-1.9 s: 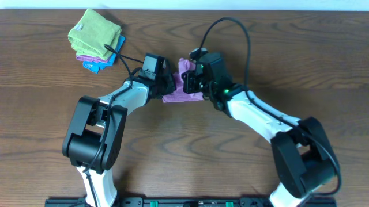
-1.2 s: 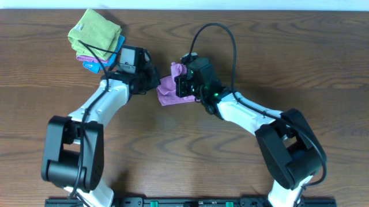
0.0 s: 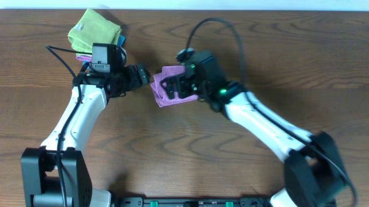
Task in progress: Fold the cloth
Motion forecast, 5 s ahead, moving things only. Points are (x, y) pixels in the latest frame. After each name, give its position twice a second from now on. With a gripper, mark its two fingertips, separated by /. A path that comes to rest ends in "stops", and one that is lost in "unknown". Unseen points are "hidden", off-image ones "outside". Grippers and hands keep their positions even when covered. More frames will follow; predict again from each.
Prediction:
purple cloth: (176, 86) (176, 86) (176, 86) (176, 86) (176, 86) (176, 85) (177, 79) (161, 48) (122, 10) (97, 7) (95, 17)
robot's left gripper: (129, 83)/(150, 75) (137, 93)/(156, 82) (140, 97)/(158, 85) (143, 106)/(160, 92) (152, 107)/(166, 93) (158, 104)/(171, 89) (166, 91)/(167, 90) (157, 42)/(158, 42) (111, 1)/(111, 0) (89, 7)/(89, 6) (92, 34)/(93, 32)
robot's right gripper: (163, 83)/(187, 75) (206, 95)/(234, 86) (237, 129)/(266, 124) (239, 136)/(267, 134) stops

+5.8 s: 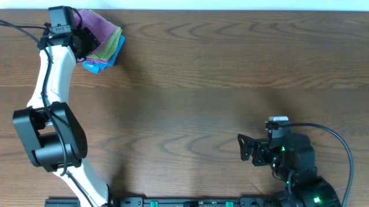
robot's left gripper: (74, 56)/(92, 41) (66, 61)/(86, 45) (54, 50)/(78, 35) (46, 62)/(74, 46) (42, 88)/(75, 75) (54, 117)/(89, 107) (84, 127)/(115, 126) (96, 139)/(125, 141) (103, 143)/(131, 148) (106, 144)/(133, 150) (106, 144)/(133, 151)

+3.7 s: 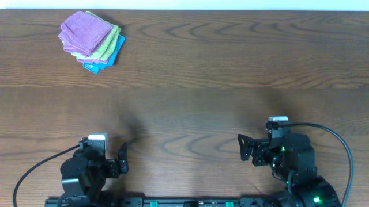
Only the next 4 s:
robot's left gripper: (98, 141)/(126, 144) (105, 144)/(132, 149) stops
robot's right gripper: (239, 136)/(267, 134) (239, 136)/(267, 134) (239, 136)/(267, 134) (239, 136)/(267, 134) (240, 136)/(268, 135) (253, 140)/(282, 140) (252, 145)/(281, 144) stops

